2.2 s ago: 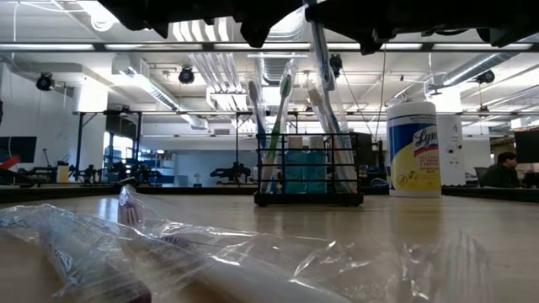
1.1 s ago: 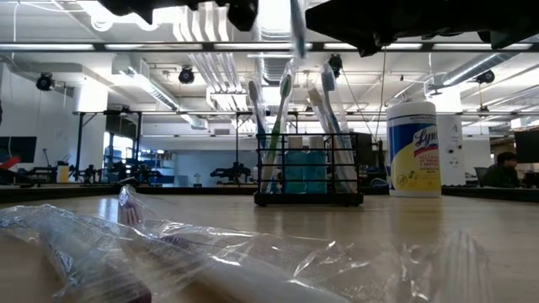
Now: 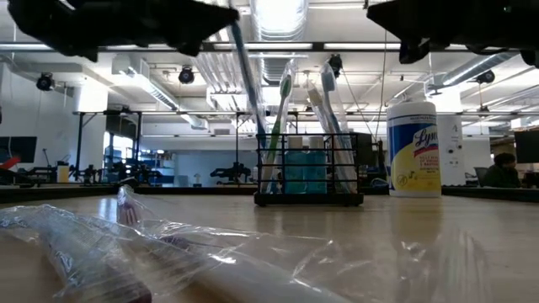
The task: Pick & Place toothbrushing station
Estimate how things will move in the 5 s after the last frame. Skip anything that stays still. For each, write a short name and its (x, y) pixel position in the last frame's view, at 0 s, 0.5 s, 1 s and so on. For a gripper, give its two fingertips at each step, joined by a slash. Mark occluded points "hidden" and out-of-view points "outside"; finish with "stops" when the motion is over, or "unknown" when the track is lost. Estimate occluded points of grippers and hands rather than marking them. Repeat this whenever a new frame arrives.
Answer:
blue wrapped toothbrush: (243, 59) (272, 72) (271, 96) (271, 119) (269, 130) stops
robot's left gripper: (236, 14)/(235, 13) (273, 35)/(273, 35) (272, 65)/(272, 65) (278, 98)/(279, 98) (273, 116)/(273, 116) (273, 109)/(274, 107) (257, 72)/(254, 64) (159, 20)/(153, 15) (118, 27)/(118, 26) (111, 68)/(111, 67) (109, 69)/(108, 68)
robot's right gripper: (366, 13)/(366, 13) (374, 18)/(373, 18) (374, 17)/(373, 17) (373, 19)/(373, 19) (373, 20)/(373, 20) (373, 20)/(373, 20) (373, 21)/(373, 21) (378, 20)/(377, 20) (413, 11)/(413, 11) (420, 46)/(420, 46) (420, 60)/(420, 60)

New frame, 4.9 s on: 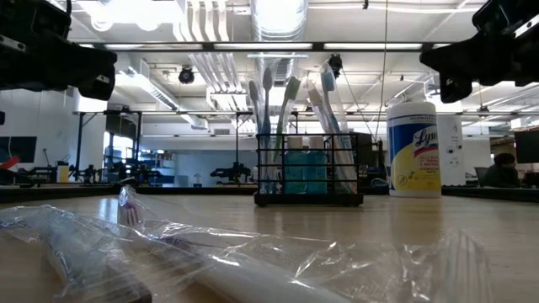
purple and white wrapped toothbrush: (229, 263) (229, 263) (229, 263) (229, 263) (229, 263) (237, 263) (257, 258) (291, 212) (248, 98) (236, 77) (223, 56)
robot's left gripper: (109, 68)/(108, 68) (111, 76)/(110, 75) (111, 77)/(110, 76) (111, 77)/(110, 76) (111, 77)/(110, 76) (111, 77)/(109, 77) (111, 77)/(109, 77) (111, 76)/(109, 75) (111, 76)/(111, 76) (115, 83)/(112, 80) (141, 77)/(128, 64)
robot's right gripper: (420, 58)/(420, 58) (416, 71)/(416, 71) (353, 33)/(353, 33) (250, 26)/(250, 26) (140, 100)/(170, 117) (150, 202)/(202, 207) (174, 243)/(219, 237) (214, 240)/(216, 239) (184, 28)/(184, 28) outside (220, 2)/(220, 2)

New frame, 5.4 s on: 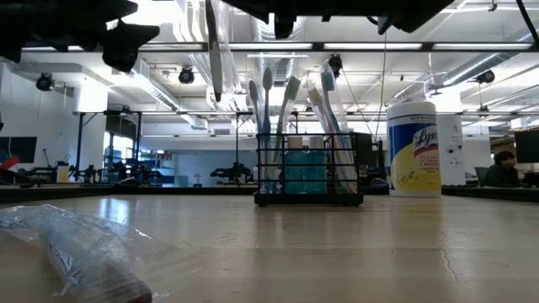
purple and white wrapped toothbrush: (213, 39) (213, 39) (214, 40) (215, 41) (194, 38) (152, 37) (122, 47) (154, 60) (203, 74) (241, 84) (261, 88)
robot's left gripper: (161, 45)/(142, 26) (201, 33)/(185, 10) (227, 29)/(215, 3) (226, 18)/(221, 8) (216, 10)/(214, 8) (144, 7)/(142, 5) (115, 25)/(112, 23) (138, 34)/(137, 33) (197, 57)/(197, 56) (256, 60)/(255, 59) (270, 67)/(269, 65)
robot's right gripper: outside outside outside outside outside/(219, 2) outside (396, 22)/(396, 22) (399, 53)/(399, 53) (400, 41)/(400, 41) (399, 45)/(399, 45) (397, 55)/(397, 55)

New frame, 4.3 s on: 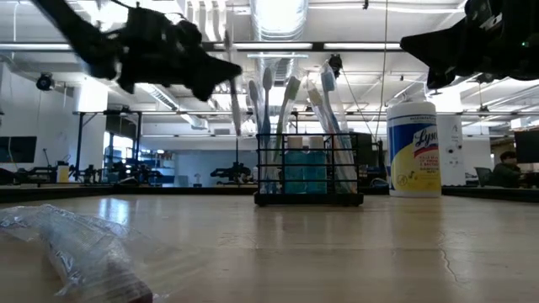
purple and white wrapped toothbrush: (232, 82) (253, 87) (265, 107) (270, 130) (271, 130) (264, 125) (264, 131) (264, 135) stops
robot's left gripper: (237, 68)/(237, 66) (266, 57)/(266, 56) (274, 90)/(273, 89) (279, 122)/(278, 121) (281, 117)/(278, 113) (283, 111)/(274, 99) (289, 90)/(281, 78) (283, 48)/(273, 33) (297, 48)/(297, 48) (296, 64)/(296, 64) (290, 84)/(290, 84)
robot's right gripper: (399, 43)/(399, 43) (398, 53)/(398, 53) (397, 55)/(397, 55) (397, 55)/(397, 55) (397, 55)/(397, 55) (397, 55)/(397, 55) (397, 55)/(397, 55) (397, 55)/(397, 55) (398, 51)/(398, 51) stops

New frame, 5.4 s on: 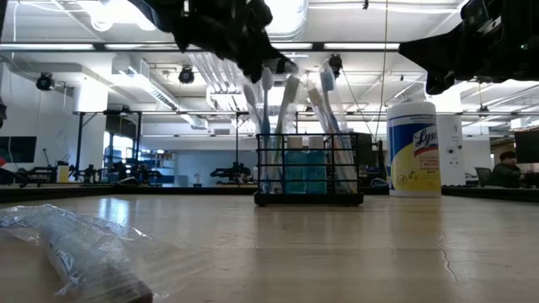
maroon and white wrapped toothbrush: (83, 252) (83, 252) (83, 252) (83, 252) (83, 252) (83, 252) (83, 252) (87, 252) (110, 237) (175, 135) (273, 15)
robot's left gripper: (293, 70)/(292, 70) outside (135, 21)/(134, 21) (123, 46)/(123, 45) (124, 51)/(123, 50) (122, 64)/(121, 63) (111, 65)/(110, 64) (111, 67)/(110, 66) (111, 69)/(110, 68) (111, 70)/(110, 69) (117, 73)/(116, 72)
robot's right gripper: (398, 49)/(398, 49) (398, 53)/(398, 53) (398, 50)/(398, 50) (362, 35)/(362, 35) (249, 23)/(249, 23) (103, 73)/(103, 73) (25, 129)/(69, 147) (18, 216)/(99, 226) (95, 247)/(108, 246) (152, 98)/(153, 98) outside

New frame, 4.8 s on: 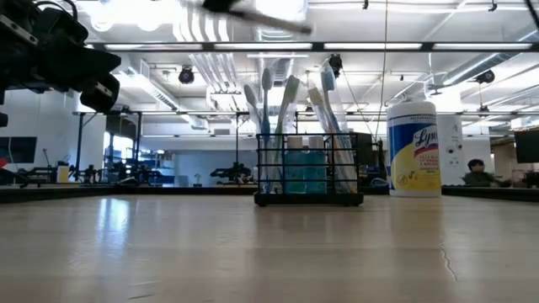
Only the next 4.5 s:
maroon and white wrapped toothbrush: (236, 13) (328, 18) (358, 30) (350, 33) (339, 51) (336, 54) (332, 57) hidden (384, 20) (391, 59)
robot's left gripper: (115, 72)/(114, 71) (130, 83)/(130, 83) (174, 68)/(173, 67) (212, 74)/(211, 71) (205, 72)/(203, 69) (180, 69)/(178, 66) (174, 66)/(172, 63) stops
robot's right gripper: (210, 14)/(211, 14) outside (340, 15)/(339, 16) (345, 5)/(345, 6) (325, 52)/(324, 53) (322, 69)/(322, 70) (324, 72)/(324, 72) outside outside (383, 55)/(382, 55)

